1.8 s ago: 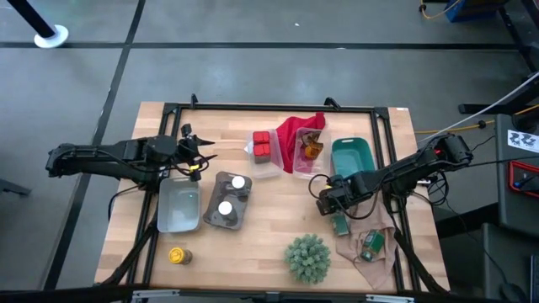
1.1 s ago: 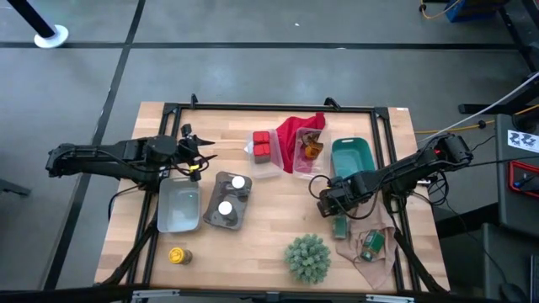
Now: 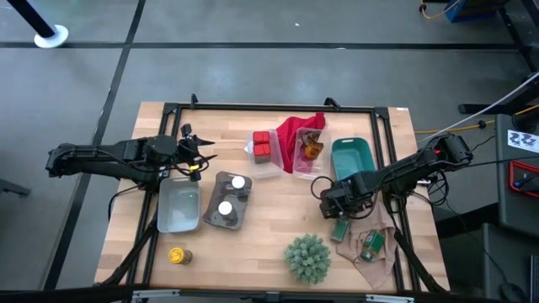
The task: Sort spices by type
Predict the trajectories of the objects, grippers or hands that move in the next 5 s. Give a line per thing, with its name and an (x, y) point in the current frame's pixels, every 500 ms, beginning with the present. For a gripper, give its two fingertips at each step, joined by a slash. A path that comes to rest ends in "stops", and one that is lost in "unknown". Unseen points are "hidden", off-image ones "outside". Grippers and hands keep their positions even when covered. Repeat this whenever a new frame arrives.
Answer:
green-capped spice bottle: (341, 227) (338, 228) (336, 229) (336, 229) (336, 229) (336, 229) (336, 229) (336, 229) (339, 216) (345, 182) (349, 161)
robot's right gripper: (335, 216)/(347, 214) (323, 213)/(334, 210) (329, 213)/(341, 212) (330, 215)/(343, 215) (330, 215)/(343, 215) (329, 215)/(342, 215) (329, 217)/(341, 217) (329, 216)/(339, 216) (329, 205)/(339, 204) (340, 171)/(351, 169) (343, 149)/(354, 146)

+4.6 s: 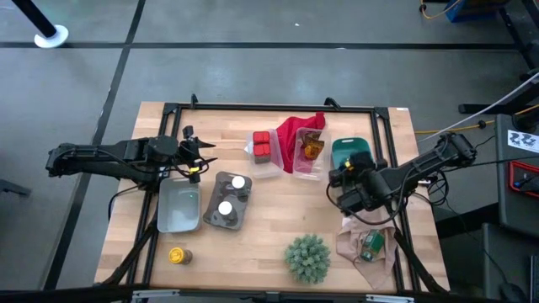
green-capped spice bottle: (346, 174) (349, 157) (351, 155) (353, 153) stops
robot's right gripper: (342, 164)/(352, 161) (345, 146)/(356, 143) (350, 140)/(361, 138) (353, 144)/(363, 143) (353, 147)/(364, 145) (352, 148)/(363, 147) (350, 153)/(361, 152) (347, 164)/(359, 160) (344, 214)/(347, 202) (367, 248)/(364, 234) (371, 258)/(363, 246)

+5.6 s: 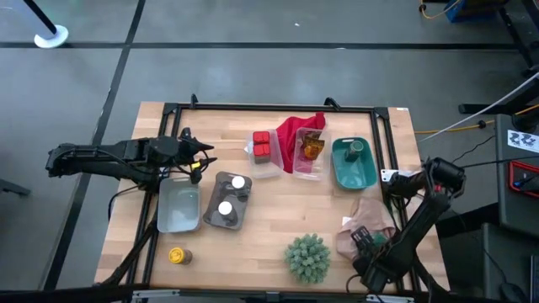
green-capped spice bottle: (374, 246) (373, 247) (371, 243) (366, 220) (359, 191) (355, 167) (355, 158) (354, 157) (352, 160) (350, 163) (351, 165)
robot's right gripper: (371, 258)/(363, 247) (366, 256)/(360, 246) (360, 253)/(356, 242) (348, 226)/(348, 215) (344, 189)/(350, 179) (348, 164)/(356, 156) (349, 154)/(357, 149) (348, 152)/(357, 149) (346, 156)/(354, 152) (344, 159)/(355, 154) (346, 161)/(357, 156)

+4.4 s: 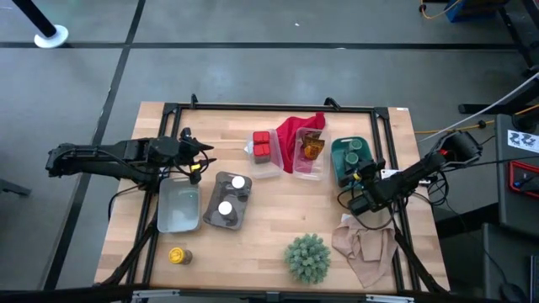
robot's left gripper: (214, 149)/(216, 158) (214, 149)/(216, 158) (214, 148)/(217, 157) (215, 154)/(215, 163) (197, 198)/(201, 202) (170, 235)/(181, 236) (166, 238)/(176, 241) (162, 238)/(174, 241) (162, 254)/(176, 259) (168, 258)/(180, 264) (173, 256)/(186, 261)

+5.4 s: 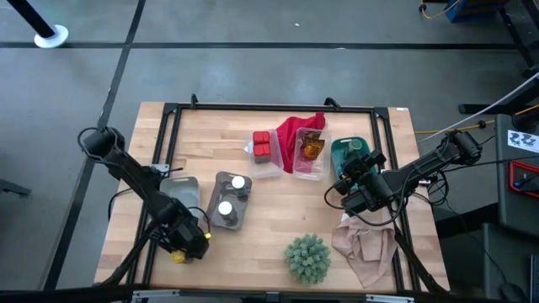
yellow-capped spice bottle: (182, 256) (182, 256) (182, 256) (184, 255) (182, 253) (177, 235) (175, 217) (179, 211) (186, 214) stops
robot's left gripper: (175, 254)/(188, 259) (177, 254)/(189, 259) (177, 254)/(188, 259) (180, 252)/(190, 257) (177, 251)/(187, 255) (169, 235)/(180, 236) (170, 214)/(182, 214) (173, 210)/(185, 211) (180, 214)/(192, 215) stops

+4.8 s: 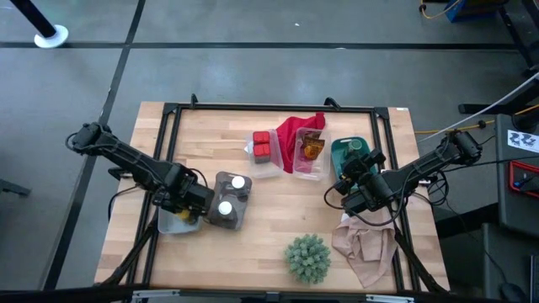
robot's left gripper: (178, 212)/(192, 216) (179, 209)/(192, 213) (186, 191)/(196, 197) (195, 173)/(203, 181) (217, 144)/(224, 157) (224, 151)/(227, 164) (217, 154)/(218, 166) stops
robot's right gripper: (342, 163)/(352, 155) (344, 163)/(353, 154) (352, 157)/(362, 148) (361, 157)/(369, 149) (350, 156)/(358, 145) (349, 163)/(353, 151) (348, 170)/(349, 160) (344, 175)/(346, 165) (343, 188)/(342, 176) (340, 184)/(339, 172) (336, 176)/(336, 165)

